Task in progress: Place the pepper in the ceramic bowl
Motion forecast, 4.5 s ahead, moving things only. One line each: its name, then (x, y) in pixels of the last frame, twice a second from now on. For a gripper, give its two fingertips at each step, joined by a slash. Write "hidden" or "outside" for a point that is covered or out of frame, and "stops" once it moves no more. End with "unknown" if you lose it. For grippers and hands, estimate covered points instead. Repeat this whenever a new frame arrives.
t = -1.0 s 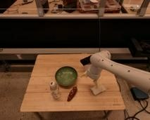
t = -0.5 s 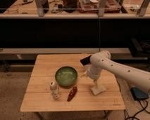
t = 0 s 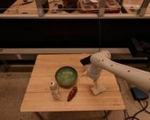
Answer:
dark red pepper: (72, 94) (72, 94) (72, 94) (72, 94) (72, 94) (72, 93) (73, 92) (73, 86) (71, 77) (67, 75)
robot's right gripper: (95, 87)/(82, 78) (95, 87)/(82, 78) (95, 87)/(81, 78) (88, 91)/(74, 83) (84, 95)/(70, 87) (80, 96)/(69, 91) (78, 94)/(71, 91) (81, 89)/(74, 84) (78, 78)/(72, 73) (73, 77)/(64, 67)

